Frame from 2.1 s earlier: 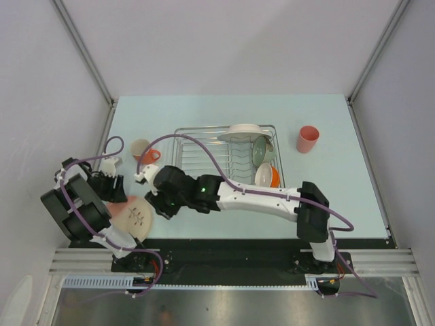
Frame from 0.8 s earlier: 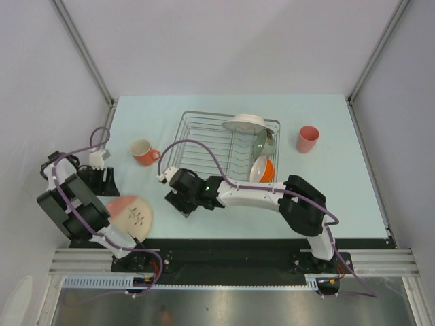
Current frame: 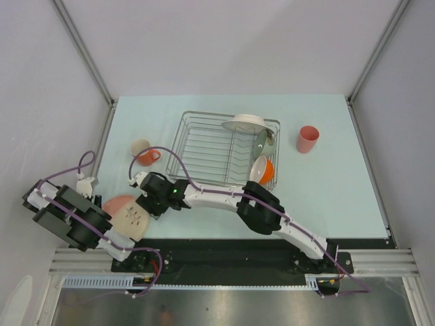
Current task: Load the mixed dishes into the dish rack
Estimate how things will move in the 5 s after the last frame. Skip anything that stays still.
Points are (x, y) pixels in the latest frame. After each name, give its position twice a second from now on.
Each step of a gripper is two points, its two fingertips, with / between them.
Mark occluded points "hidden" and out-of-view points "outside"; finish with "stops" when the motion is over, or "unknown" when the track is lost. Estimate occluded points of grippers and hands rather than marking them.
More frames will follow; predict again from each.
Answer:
pink and cream plate: (124, 218) (123, 218) (122, 217) (122, 217) (125, 218) (141, 213) (143, 208) (143, 208) (147, 207) stops
robot's left gripper: (93, 222)/(105, 223) (93, 226)/(105, 227) (95, 226)/(107, 227) (98, 223)/(110, 224) (88, 217)/(101, 218) (109, 214)/(122, 218) (116, 210)/(127, 213) (121, 206)/(131, 211) (127, 199)/(138, 205) stops
robot's right gripper: (151, 215)/(159, 205) (150, 216)/(158, 205) (145, 217)/(153, 207) (143, 216)/(150, 205) (149, 208)/(157, 198) (165, 196)/(172, 188) (171, 206)/(183, 196) (165, 207)/(181, 199) (160, 210)/(176, 201) (164, 210)/(176, 204) (173, 209)/(173, 209)

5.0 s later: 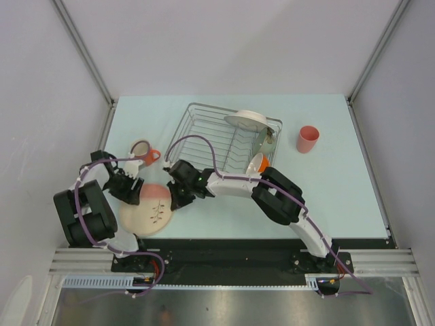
pink and cream plate: (146, 210) (146, 209) (147, 209) (146, 210) (150, 209) (158, 207) (160, 209) (156, 206) (148, 215) (147, 219) (169, 179)
robot's left gripper: (129, 197)/(140, 203) (133, 195)/(136, 196) (133, 193)/(137, 194) (137, 191)/(138, 192) (139, 190)/(139, 190) (144, 181)/(144, 181) (146, 185)/(146, 185) (149, 176)/(149, 176) (154, 173)/(154, 173) (154, 173)/(154, 173) (145, 148)/(147, 148)
robot's right gripper: (173, 209)/(173, 209) (174, 210)/(174, 210) (175, 209)/(175, 209) (174, 206)/(174, 206) (168, 212)/(179, 201) (163, 200)/(176, 186) (161, 197)/(169, 184) (163, 209)/(170, 196) (163, 209)/(165, 207) (162, 212)/(163, 211) (175, 184)/(176, 182)

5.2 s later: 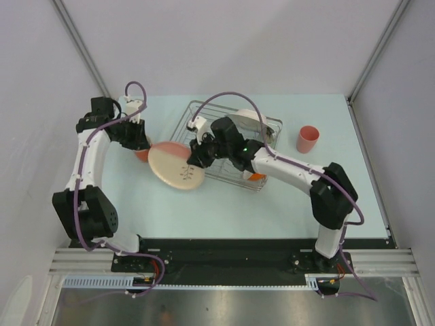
pink and cream plate: (177, 166) (209, 134) (240, 118) (248, 119) (249, 126) (244, 145) (245, 157) (245, 168) (241, 173) (237, 175) (238, 174)
wire dish rack: (224, 145) (224, 145) (224, 145) (224, 145) (223, 151) (222, 163) (222, 169) stops
robot's left gripper: (147, 145)/(150, 146) (171, 129)/(176, 130) (170, 132)/(175, 133) (174, 141)/(180, 142) (175, 152)/(175, 152) (170, 174)/(170, 174) (168, 182)/(179, 185) (166, 174)/(178, 178) (165, 170)/(177, 174) (160, 168)/(172, 172) (155, 162)/(168, 165)
robot's right gripper: (187, 162)/(189, 160) (225, 130)/(228, 127) (253, 118)/(256, 115) (261, 118)/(264, 115) (258, 123)/(261, 120) (251, 142)/(252, 139) (247, 153)/(248, 150) (245, 164)/(246, 160) (243, 167)/(244, 163) (239, 170)/(239, 166) (242, 176)/(247, 157)

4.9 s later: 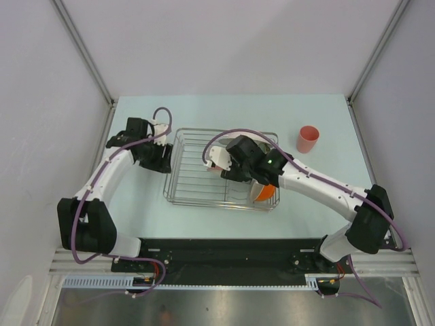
orange mug: hidden (144, 149) (144, 149) (145, 148) (147, 146) (147, 141) (154, 136) (160, 128) (163, 130) (161, 129) (162, 127)
robot's left gripper: (158, 167)/(170, 171) (138, 147)/(152, 149) (127, 145)/(140, 146) (131, 143)/(138, 143) (141, 152)/(141, 152) (133, 130)/(133, 130) (142, 126)/(142, 126) (149, 119)/(149, 119) (150, 119)/(151, 119) (151, 122)/(151, 122) (148, 122)/(162, 131)
robot's right gripper: (241, 173)/(245, 159) (239, 178)/(248, 153) (236, 170)/(252, 144) (229, 170)/(248, 146) (213, 166)/(231, 153) (187, 154)/(194, 155) (169, 151)/(166, 164) (173, 136)/(168, 148) (168, 133)/(164, 142) (163, 140)/(161, 146) (162, 143)/(162, 145)

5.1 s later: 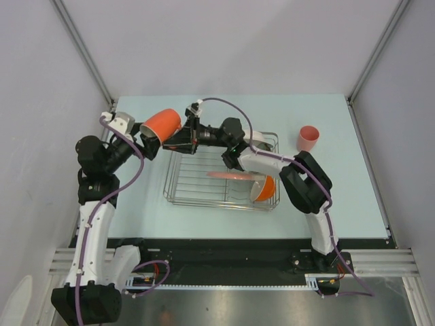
orange mug: (162, 126) (180, 113) (181, 127) (183, 141) (190, 144) (191, 148) (191, 149) hidden hidden (191, 149) (191, 149)
robot's left gripper: (146, 124)/(165, 135) (144, 138)/(162, 148) (157, 163)/(168, 167) (158, 165)/(169, 169) (159, 165)/(169, 169) (160, 165)/(170, 169) (160, 165)/(170, 170) (160, 166)/(170, 170) (160, 165)/(170, 169) (159, 162)/(169, 166) (161, 170)/(169, 176)
robot's right gripper: (163, 143)/(163, 145) (187, 116)/(188, 117) (184, 154)/(186, 153) (189, 156)/(192, 155) (196, 156)/(198, 155) (195, 159)/(197, 158) (195, 161)/(199, 160) (190, 168)/(209, 159) (179, 137)/(203, 127) (292, 123)/(312, 125) (295, 128)/(312, 132)

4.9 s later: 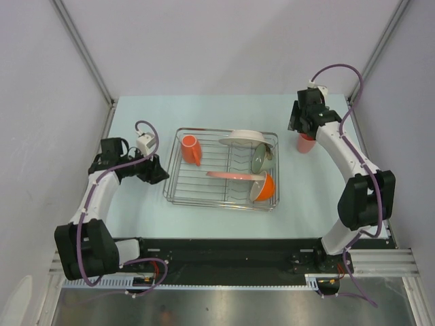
pink and cream plate: (236, 176) (236, 176) (236, 176) (239, 176) (247, 177) stops
pink tumbler: (307, 139) (307, 139) (307, 137) (305, 115) (286, 104) (236, 116) (206, 119) (192, 130) (184, 136) (180, 135) (176, 131)
wire dish rack: (222, 169) (222, 169) (223, 169) (226, 169) (233, 170) stops
robot's left gripper: (161, 170)/(169, 175) (162, 174)/(170, 180) (169, 181)/(176, 187) (173, 183)/(181, 189) (178, 186)/(186, 193) (167, 151)/(182, 168) (183, 134)/(190, 156) (179, 127)/(189, 149) (180, 125)/(190, 146) (182, 130)/(189, 146) (176, 126)/(185, 140)
robot's right gripper: (296, 127)/(313, 130) (295, 136)/(310, 139) (297, 139)/(299, 140) (300, 109)/(302, 110) (277, 97)/(279, 98) (228, 109)/(229, 110) (200, 113)/(200, 114) (190, 122)/(189, 124) (180, 129)/(180, 130) (177, 129)/(177, 131) (219, 101)/(219, 114)

